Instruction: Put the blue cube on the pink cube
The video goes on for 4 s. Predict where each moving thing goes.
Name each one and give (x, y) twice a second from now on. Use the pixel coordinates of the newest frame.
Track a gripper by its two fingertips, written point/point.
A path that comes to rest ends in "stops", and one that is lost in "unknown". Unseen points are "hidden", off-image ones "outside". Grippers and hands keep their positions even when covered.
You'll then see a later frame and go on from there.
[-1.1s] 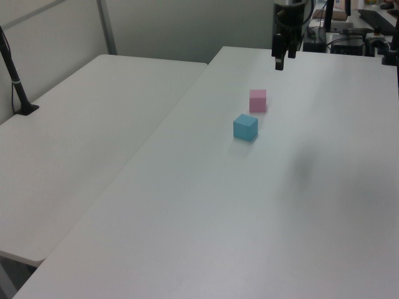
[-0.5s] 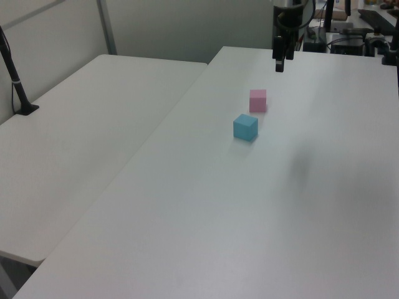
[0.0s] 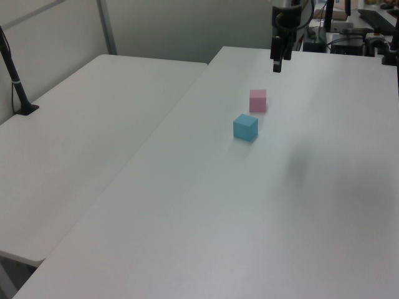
blue cube: (246, 127) (246, 127) (245, 128) (246, 128) (246, 127) (248, 120) (254, 100) (260, 85) (259, 85)
gripper: (287, 61)/(277, 72) (269, 81)/(256, 92) (263, 113)/(247, 125) (258, 109)/(242, 120) (258, 114)/(243, 127) (255, 120)/(246, 129) (260, 90)/(254, 98) (265, 77)/(262, 85) (264, 79)/(260, 92)

